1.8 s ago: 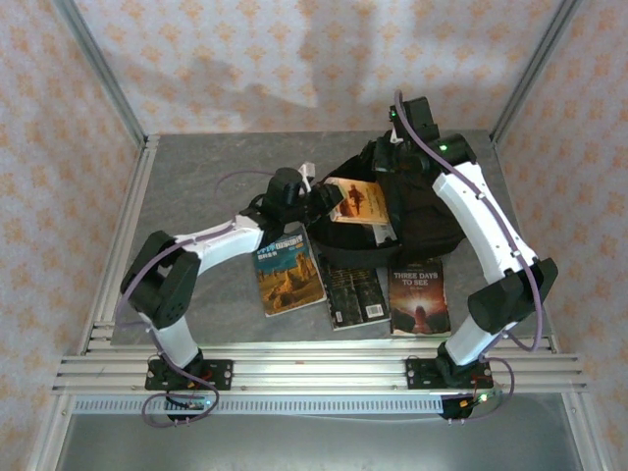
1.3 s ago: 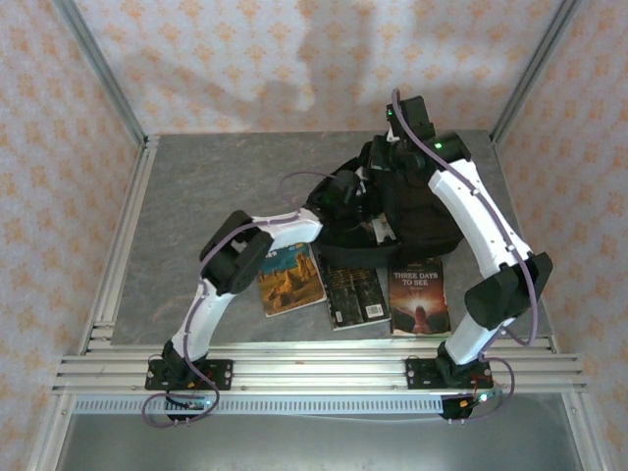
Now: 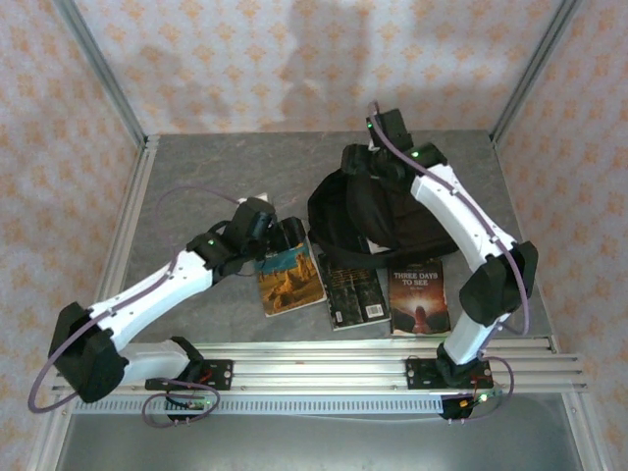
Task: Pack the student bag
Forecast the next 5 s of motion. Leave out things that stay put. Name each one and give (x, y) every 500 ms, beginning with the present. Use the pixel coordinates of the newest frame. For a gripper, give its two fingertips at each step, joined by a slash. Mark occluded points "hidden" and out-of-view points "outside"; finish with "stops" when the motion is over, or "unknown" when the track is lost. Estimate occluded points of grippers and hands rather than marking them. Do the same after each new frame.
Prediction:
teal and orange geography book: (287, 272) (287, 272) (287, 272) (287, 272) (287, 272) (285, 273) (285, 272) (285, 270) (285, 266) (286, 265) (281, 259)
robot's left gripper: (279, 237)/(300, 229) (254, 257)/(278, 249) (241, 274)/(262, 265) (242, 277)/(262, 268) (244, 278)/(264, 268) (248, 284)/(268, 274) (249, 285)/(267, 274) (254, 280)/(266, 271) (259, 268)/(270, 259) (275, 267)/(281, 262) (275, 260)/(276, 259)
robot's right gripper: (349, 160)/(375, 164) (329, 214)/(356, 212) (314, 255)/(329, 253) (316, 252)/(330, 250) (315, 263)/(329, 260) (301, 270)/(313, 267) (298, 271)/(306, 269) (302, 267)/(309, 266) (308, 265)/(314, 265) (304, 267)/(309, 268) (303, 266)/(318, 267)

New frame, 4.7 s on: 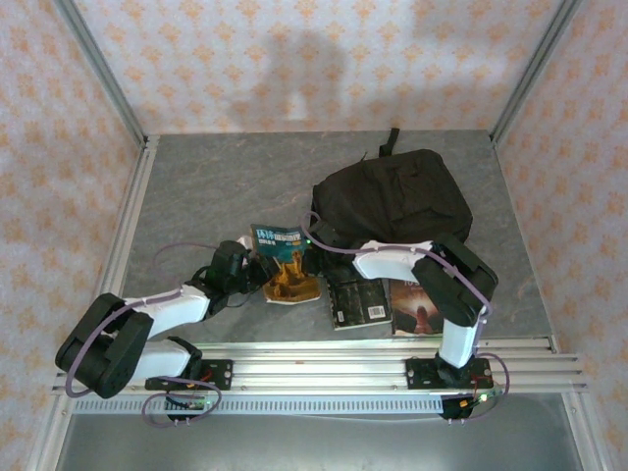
teal and orange geography book: (286, 265) (277, 256) (273, 249) (288, 250) (295, 247) (315, 238) (339, 217) (344, 212) (343, 211) (344, 211) (348, 213)
robot's left gripper: (277, 267)/(279, 265) (268, 254)/(270, 253) (262, 253)/(263, 252) (282, 255)/(283, 255) (284, 252)/(284, 252) (281, 250)/(287, 249) (276, 254)/(283, 239) (296, 247)/(303, 229) (318, 235)/(322, 220) (323, 230)/(324, 228) (325, 228)/(327, 224)
robot's right gripper: (305, 266)/(310, 267) (302, 262)/(327, 263) (324, 235)/(352, 234) (307, 234)/(330, 237) (307, 241)/(310, 243) (321, 236)/(322, 237) (356, 214)/(356, 216) (356, 212)/(356, 214) (356, 212)/(356, 213) (359, 216)/(359, 217) (362, 219)/(362, 221)

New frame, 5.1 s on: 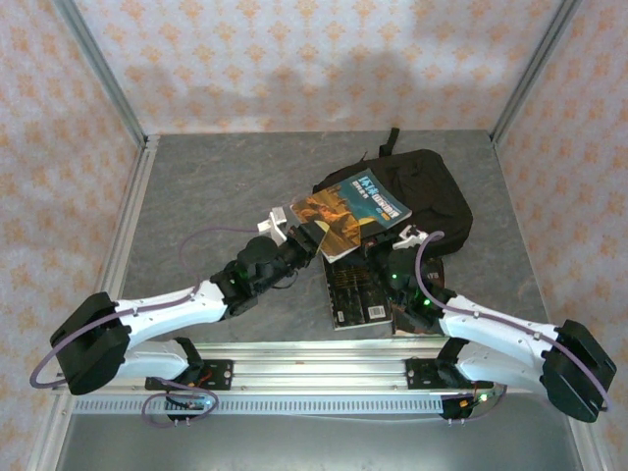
teal and orange geography book: (349, 214) (326, 213) (266, 225) (249, 245) (245, 251) (251, 252) (270, 228) (291, 218) (314, 213) (336, 208) (333, 212)
robot's left gripper: (326, 228)/(327, 225) (304, 224)/(305, 223) (245, 236)/(247, 234) (235, 253)/(238, 252) (232, 259)/(235, 258) (235, 258)/(238, 257) (253, 234)/(256, 233) (281, 220)/(284, 219) (309, 211)/(311, 210) (316, 211)/(317, 210) (315, 214)/(317, 213)
robot's right gripper: (362, 221)/(362, 223) (369, 217)/(373, 235) (362, 203)/(386, 216) (316, 198)/(353, 200) (318, 192)/(337, 191) (338, 190)/(338, 190) (349, 172)/(349, 172) (351, 174)/(351, 174) (341, 171)/(364, 174) (359, 191)/(387, 192) (372, 192)/(391, 193)

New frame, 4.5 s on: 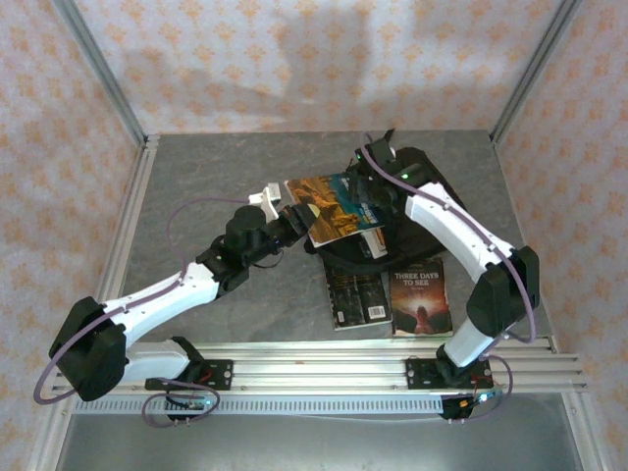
teal and orange geography book: (336, 208) (333, 212) (331, 216) (337, 217) (354, 211) hidden hidden hidden hidden hidden hidden
black book with barcode: (356, 288) (356, 288) (356, 288) (356, 288) (356, 288) (356, 288) (356, 288) (356, 288) (356, 288) (356, 288) (344, 284)
robot's left gripper: (316, 211)/(317, 210) (315, 214)/(317, 213) (310, 219)/(311, 218) (314, 220)/(315, 218) (338, 212)/(339, 211) (374, 206)/(376, 205) (380, 217)/(389, 212) (327, 218)/(340, 214) (298, 272)/(312, 269) (303, 286)/(314, 284) (307, 290)/(320, 287)
robot's right gripper: (358, 191)/(387, 192) (372, 192)/(391, 193) (383, 178)/(383, 178) (388, 169)/(389, 169) (387, 168)/(387, 168) (378, 170)/(379, 170) (379, 166)/(380, 166) (369, 171)/(369, 171) (357, 205)/(382, 207) (392, 267)/(399, 269) (372, 278)/(383, 280)

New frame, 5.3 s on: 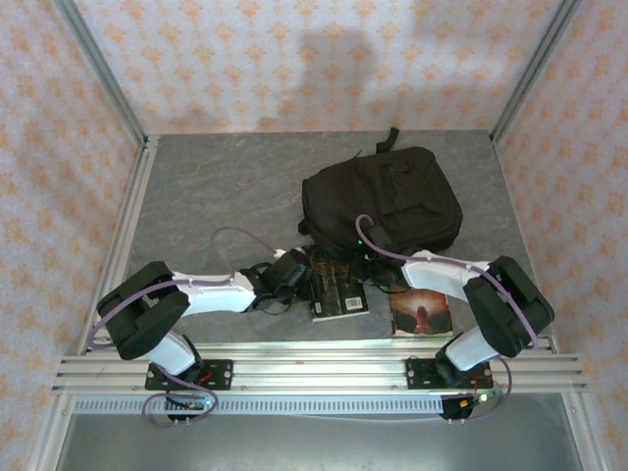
black book with barcode: (334, 281) (334, 281) (334, 280) (318, 281) (302, 282) (289, 258) (301, 258) (314, 256) (331, 246) (349, 228) (330, 227)
robot's left gripper: (308, 290)/(321, 286) (309, 289)/(315, 287) (313, 284)/(317, 283) (324, 281)/(326, 280) (300, 279)/(302, 278) (273, 268)/(274, 268) (287, 264)/(288, 264) (290, 266)/(292, 266) (278, 273)/(292, 263) (292, 266)/(299, 249) (297, 249)/(300, 236)
robot's right gripper: (353, 273)/(361, 275) (352, 274)/(360, 276) (350, 273)/(360, 276) (350, 273)/(360, 275) (341, 279)/(361, 283) (321, 255)/(343, 262) (306, 255)/(320, 261) (311, 262)/(316, 264) (334, 250)/(337, 251) (348, 230)/(349, 233) (333, 228)/(334, 232)

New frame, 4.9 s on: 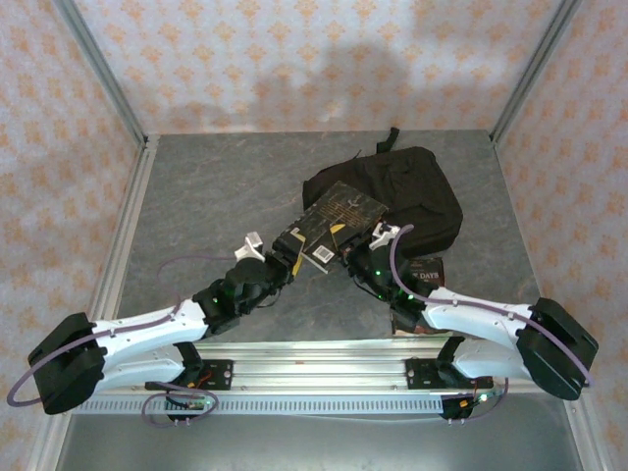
black book with barcode: (333, 227) (315, 228) (298, 229) (279, 234) (258, 250) (245, 260) (246, 261) (252, 256) (273, 232) (309, 221) (327, 218)
robot's left gripper: (299, 253)/(303, 238) (301, 242)/(303, 233) (303, 237)/(304, 234) (252, 238)/(254, 235) (230, 256)/(233, 254) (226, 259)/(229, 257) (229, 258)/(232, 256) (229, 258)/(232, 255) (249, 230)/(252, 228) (289, 215)/(291, 213) (307, 208)/(309, 206)
robot's right gripper: (334, 228)/(335, 231) (331, 230)/(331, 233) (329, 231)/(330, 235) (344, 209)/(359, 223) (308, 195)/(346, 194) (295, 187)/(329, 182) (316, 187)/(318, 186) (326, 175)/(326, 175) (336, 174)/(336, 174) (337, 174)/(343, 174) (337, 171)/(371, 171)

